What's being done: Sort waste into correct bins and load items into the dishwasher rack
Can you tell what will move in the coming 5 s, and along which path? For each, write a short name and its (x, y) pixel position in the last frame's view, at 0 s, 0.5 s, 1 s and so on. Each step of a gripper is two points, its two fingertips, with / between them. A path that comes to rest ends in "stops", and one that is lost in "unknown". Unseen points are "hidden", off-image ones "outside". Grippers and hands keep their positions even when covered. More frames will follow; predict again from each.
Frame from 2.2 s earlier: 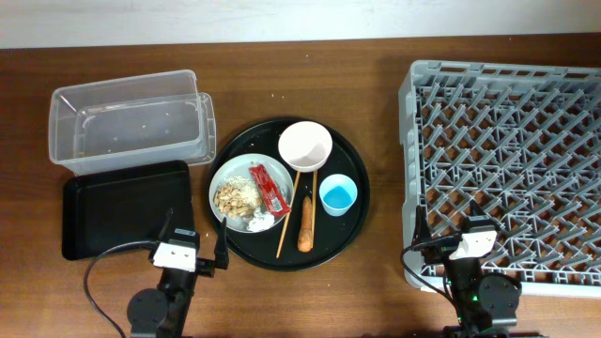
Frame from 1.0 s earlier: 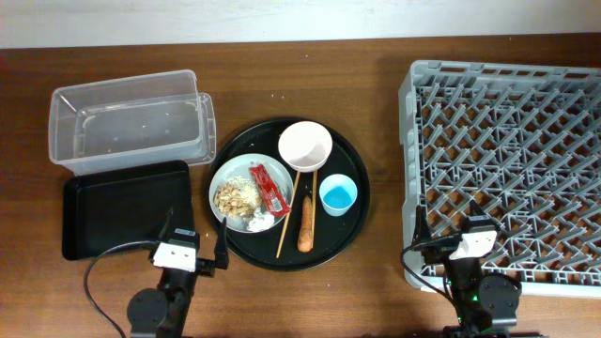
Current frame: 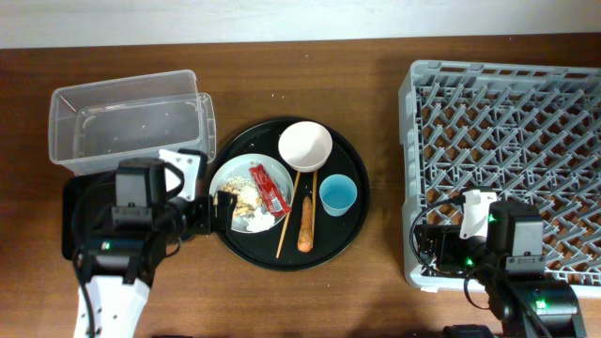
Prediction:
crumpled white tissue: (260, 221) hidden hidden hidden hidden hidden (181, 142) (181, 142) hidden (181, 142) hidden
red wrapper: (269, 190) (269, 190) (269, 190) (268, 189) (268, 189) (268, 189) (268, 189) (268, 189) hidden hidden (146, 130)
robot's left gripper: (187, 196)/(234, 201) (242, 217)/(271, 222) (258, 223)/(258, 223) (211, 134)/(211, 134) (154, 109)/(187, 107) (184, 125)/(215, 127) (265, 192)/(290, 186) (277, 198)/(277, 198) (201, 122)/(201, 122) (148, 117)/(171, 107) (233, 167)/(261, 165)

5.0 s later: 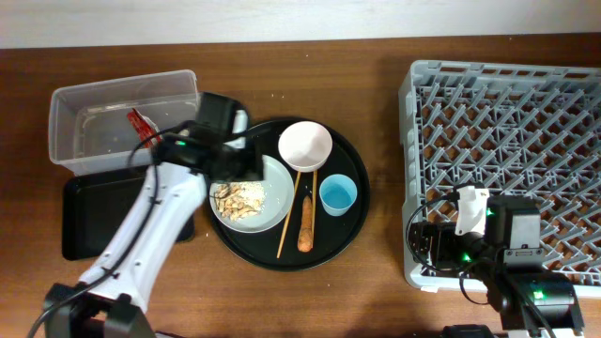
blue cup: (338, 194) (333, 187) (337, 179) (357, 178) (373, 184) (401, 187) (471, 197) (541, 206) (572, 219) (574, 232) (571, 235)
robot's left gripper: (233, 167)/(261, 165) (315, 184)/(325, 186) (323, 163)/(323, 163) (358, 179)/(358, 179) (370, 184)/(370, 184) (367, 182)/(371, 181) (239, 184)/(262, 182) (189, 176)/(216, 174) (188, 178)/(215, 175) (188, 178)/(215, 176) (183, 180)/(219, 177)
robot's right gripper: (408, 228)/(454, 226) (408, 229)/(454, 227) (403, 201)/(447, 198) (362, 212)/(380, 183) (364, 207)/(377, 184) (366, 205)/(376, 186) (403, 208)/(425, 204) (513, 184)/(537, 198) (578, 210)/(593, 233) (572, 208)/(599, 246) (534, 180)/(561, 212)

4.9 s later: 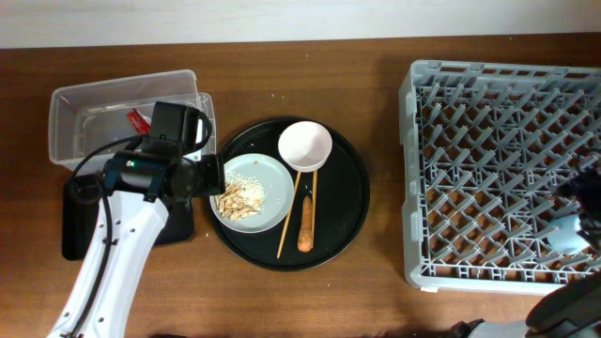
pale pink bowl: (305, 146) (305, 146) (305, 146) (316, 147) (421, 117) hidden hidden hidden (509, 130) (496, 146) (498, 146)
robot's right gripper: (556, 194)/(580, 230) (396, 132)/(429, 133) (320, 144)/(344, 139) (335, 150)/(335, 150) (449, 100)/(450, 100) outside outside (572, 142)/(572, 142) (558, 132)/(562, 133) (514, 122)/(543, 131) (393, 153)/(419, 156)

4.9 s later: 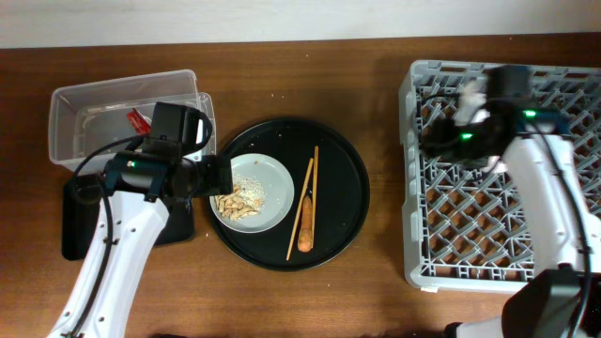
wooden chopstick: (314, 197) (314, 197) (316, 197) (330, 200) (333, 200) (420, 177) (423, 192) (427, 207) stops
robot's left gripper: (178, 180)/(225, 176) (178, 185)/(226, 181) (139, 192)/(187, 175) (139, 192)/(187, 175) (139, 192)/(187, 175) (139, 192)/(187, 175) (139, 193)/(188, 176) (139, 193)/(188, 176) (199, 193)/(247, 190) (279, 217)/(319, 230) (294, 230)/(331, 242)
robot's right gripper: (423, 144)/(449, 151) (318, 179)/(343, 174) (313, 191)/(334, 189) (326, 192)/(337, 192) (334, 192)/(335, 192) (419, 167)/(419, 168) (427, 184)/(437, 184) (417, 177)/(430, 178) (437, 185)/(463, 192) (458, 192)/(490, 202) (458, 192)/(490, 201)

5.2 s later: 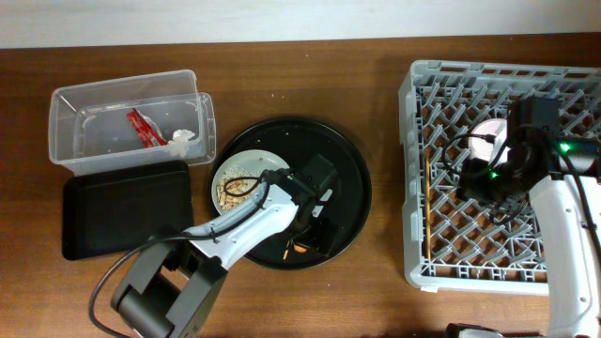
carrot: (303, 224) (303, 224) (303, 224) hidden hidden hidden hidden hidden (105, 228) stops
robot's left gripper: (292, 235)/(329, 248) (292, 235)/(326, 253) (298, 238)/(325, 255) (300, 234)/(318, 246) (300, 232)/(309, 238) (248, 174)/(259, 177) (118, 196)/(128, 189) (108, 222)/(116, 214) (95, 233)/(124, 203) (117, 232)/(159, 200) (116, 232)/(158, 201)
robot's right gripper: (458, 192)/(490, 201) (456, 191)/(488, 201) (455, 191)/(487, 201) (455, 192)/(487, 201) (455, 192)/(487, 202) (455, 192)/(487, 202) (455, 192)/(487, 202) (455, 192)/(487, 202) (455, 192)/(487, 202) (353, 171)/(381, 166) (297, 197)/(324, 197)

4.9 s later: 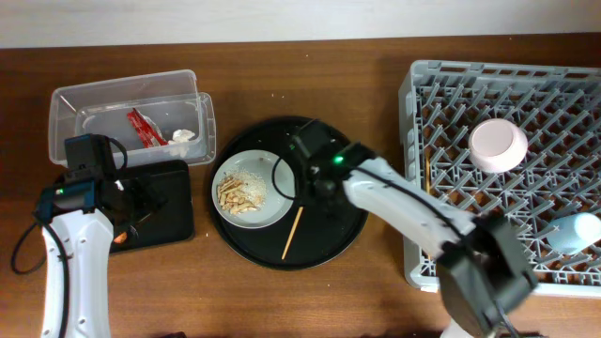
wooden chopstick: (300, 209) (300, 209) (307, 212) (314, 216) (322, 212) (368, 195) (435, 201) (429, 207) stops
grey plate with food scraps: (254, 189) (254, 189) (253, 189) (250, 197) (244, 212) stops
round black tray: (291, 192) (291, 192) (290, 192) (286, 197) (280, 205) stops
robot's left gripper: (116, 232)/(158, 201) (116, 232)/(158, 201) (116, 232)/(158, 201) (116, 233)/(159, 202) (116, 233)/(159, 202) (116, 232)/(159, 201) (125, 229)/(167, 199) (176, 208)/(223, 193) (254, 207)/(298, 215) (273, 203)/(311, 213) (283, 209)/(294, 213)
robot's right gripper: (301, 194)/(329, 193) (300, 200)/(326, 204) (304, 202)/(329, 206) (317, 206)/(322, 207) (317, 207)/(317, 207) (378, 174)/(378, 174) (431, 186)/(432, 186) (428, 187)/(443, 187) (448, 221)/(462, 225) (448, 233)/(463, 237) (448, 233)/(462, 237)

